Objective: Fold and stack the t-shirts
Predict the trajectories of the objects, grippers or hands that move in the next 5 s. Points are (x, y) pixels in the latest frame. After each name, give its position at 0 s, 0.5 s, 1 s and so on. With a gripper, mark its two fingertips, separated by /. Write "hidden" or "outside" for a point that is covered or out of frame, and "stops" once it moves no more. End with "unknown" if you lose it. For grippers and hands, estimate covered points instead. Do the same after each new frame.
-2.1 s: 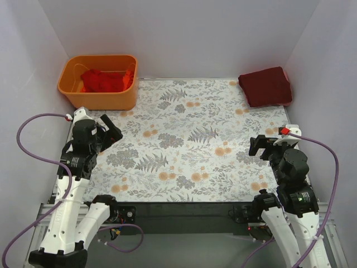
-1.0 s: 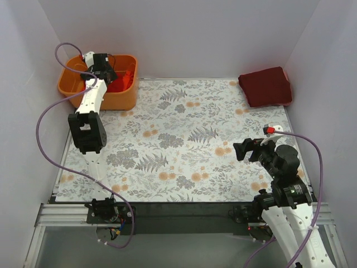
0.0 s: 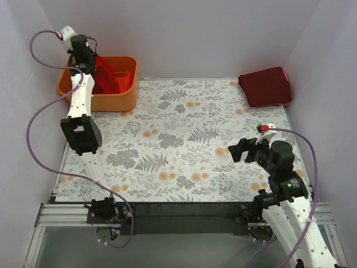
red t-shirt: (100, 77) (95, 64) (146, 60) (184, 108) (189, 156) (189, 156) (189, 156) (189, 156) (189, 154) (190, 149) (189, 150)
robot's left gripper: (86, 54)/(87, 53) (86, 25)/(87, 24) (170, 23)/(172, 23) (156, 64)/(158, 64) (126, 124)/(139, 120) (128, 150)/(140, 146) (129, 147)/(142, 143) stops
robot's right gripper: (229, 146)/(246, 142) (229, 148)/(246, 143) (232, 147)/(249, 143) (235, 144)/(253, 139) (226, 147)/(240, 144) (217, 161)/(224, 159) (216, 164)/(222, 162) (215, 165)/(216, 165) (221, 149)/(221, 149) (219, 154)/(219, 154) (214, 158)/(218, 157)

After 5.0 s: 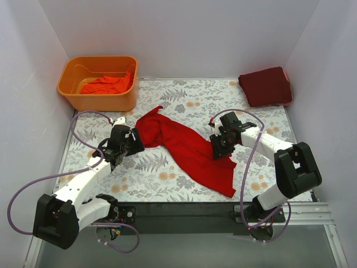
red t-shirt: (189, 150) (189, 150) (199, 141) (214, 130) stops
robot's left gripper: (131, 148)/(143, 144) (131, 148)/(144, 144) (131, 148)/(144, 145) (132, 149)/(144, 146) (141, 149)/(151, 146) (154, 136)/(165, 132) (165, 115)/(166, 115) (168, 97)/(183, 98) (154, 114)/(163, 112) (149, 138)/(159, 138) (152, 137)/(162, 136)
robot's right gripper: (214, 158)/(218, 157) (219, 163)/(220, 163) (230, 121)/(230, 121) (241, 101)/(250, 101) (201, 142)/(208, 139) (197, 148)/(205, 144) (203, 155)/(211, 151) (204, 156)/(212, 152) (205, 157)/(213, 153) (206, 157)/(215, 154) (207, 158)/(216, 154)

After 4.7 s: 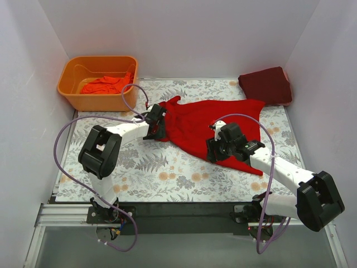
red t-shirt: (215, 132) (214, 132) (210, 133) (201, 130) (190, 125) (190, 124) (192, 125) (194, 125) (192, 128) (190, 132) (189, 130)
robot's left gripper: (150, 138)/(161, 137) (154, 138)/(161, 137) (144, 146)/(145, 146) (124, 146)/(125, 145) (124, 146)/(126, 145) (124, 141)/(125, 140) (125, 140)/(127, 139) (126, 138)/(127, 138) (118, 126)/(120, 126) (126, 136)/(127, 135) (127, 142)/(129, 141)
robot's right gripper: (207, 158)/(215, 154) (207, 158)/(216, 154) (211, 158)/(220, 154) (213, 154)/(222, 152) (211, 127)/(219, 127) (227, 137)/(236, 137) (230, 149)/(239, 150) (234, 149)/(234, 149) (244, 128)/(245, 128) (237, 138)/(244, 139) (228, 138)/(234, 139)

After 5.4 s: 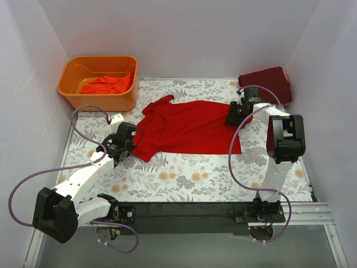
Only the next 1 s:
robot's right gripper: (226, 123)/(232, 124) (236, 131)/(248, 133) (237, 143)/(247, 146)

